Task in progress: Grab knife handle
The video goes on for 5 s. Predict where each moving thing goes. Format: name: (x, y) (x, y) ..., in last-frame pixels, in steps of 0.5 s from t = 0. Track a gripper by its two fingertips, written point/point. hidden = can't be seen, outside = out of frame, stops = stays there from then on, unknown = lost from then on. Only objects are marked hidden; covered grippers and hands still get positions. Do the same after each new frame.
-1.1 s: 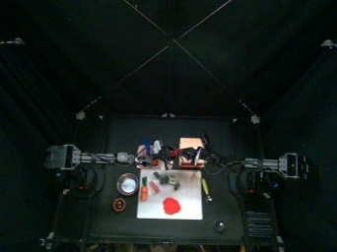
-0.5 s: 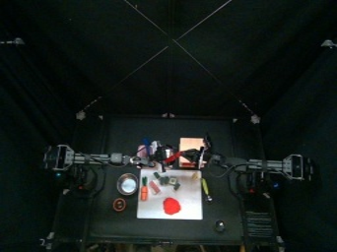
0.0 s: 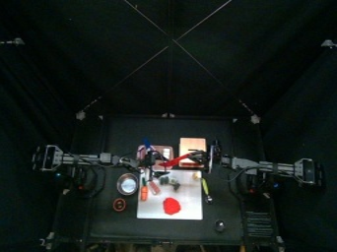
red knife: (176, 160) (177, 162) (177, 162) (177, 161) (178, 161) (177, 164) (176, 166) (175, 170) (177, 175) (178, 178) (179, 179)
left gripper: (163, 160)/(162, 157) (164, 168)/(163, 159) (164, 169)/(163, 160) (164, 168)/(164, 160) (165, 168)/(164, 163) (164, 169)/(163, 166) (163, 171)/(163, 169) (163, 174)/(163, 172) (165, 178)/(165, 176) (168, 181)/(168, 179) (168, 183)/(168, 180)
right gripper: (188, 157)/(189, 154) (190, 158)/(190, 155) (190, 158)/(191, 155) (191, 158)/(191, 155) (191, 160)/(195, 155) (192, 165)/(197, 158) (190, 168)/(197, 160) (191, 170)/(195, 160) (191, 172)/(193, 161) (187, 178)/(191, 162) (186, 181)/(188, 172)

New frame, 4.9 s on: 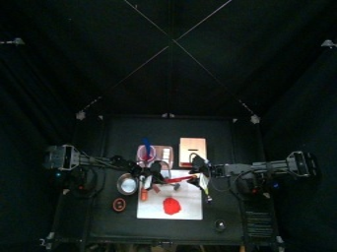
left gripper: (168, 183)/(168, 180) (168, 183)/(168, 180) (168, 183)/(168, 180) (167, 182)/(167, 179) (166, 181)/(166, 178) (164, 179)/(165, 174) (162, 174)/(164, 168) (161, 167)/(163, 159) (163, 171)/(163, 164) (164, 181)/(165, 176) (165, 188)/(166, 184)

